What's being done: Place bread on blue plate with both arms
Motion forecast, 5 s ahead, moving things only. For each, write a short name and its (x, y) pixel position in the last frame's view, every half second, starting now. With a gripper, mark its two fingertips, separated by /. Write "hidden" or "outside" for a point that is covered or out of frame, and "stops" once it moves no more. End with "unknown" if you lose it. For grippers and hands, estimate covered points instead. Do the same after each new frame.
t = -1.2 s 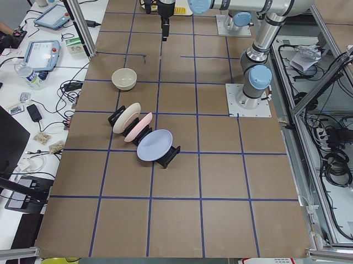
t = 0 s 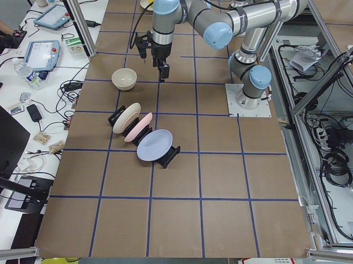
blue plate: (155, 145) (155, 145) (155, 145) (155, 145) (160, 141) (166, 136) (167, 114) (164, 78) (161, 51) (158, 45) (159, 51)
left gripper: (163, 80)/(166, 77) (164, 111)/(168, 107) (165, 142)/(170, 138) (167, 158)/(171, 154) (170, 156)/(173, 152) (174, 150)/(176, 148) (174, 133)/(175, 131) (170, 104)/(171, 101) (166, 80)/(167, 78) (162, 68)/(163, 65) (163, 68)/(164, 66)

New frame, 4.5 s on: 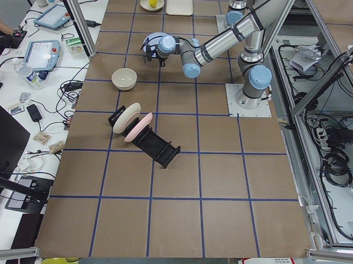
blue plate: (158, 45) (159, 51) (160, 57) stops
yellow ridged bread: hidden hidden (163, 10) (162, 28) (161, 44) (161, 49) (162, 54) stops
left gripper: (162, 67)/(163, 65) (163, 69)/(164, 66) (164, 70)/(165, 66) (161, 67)/(163, 64) (159, 63)/(161, 60) (160, 57)/(161, 55) (160, 52)/(162, 49) (157, 48)/(158, 45) (155, 45)/(156, 43) (158, 45)/(159, 42) (159, 43)/(160, 41)
right gripper: outside outside (164, 12)/(164, 9) (162, 29)/(162, 26) (161, 46)/(161, 43) (161, 50)/(161, 46) (161, 52)/(161, 49) outside outside outside outside

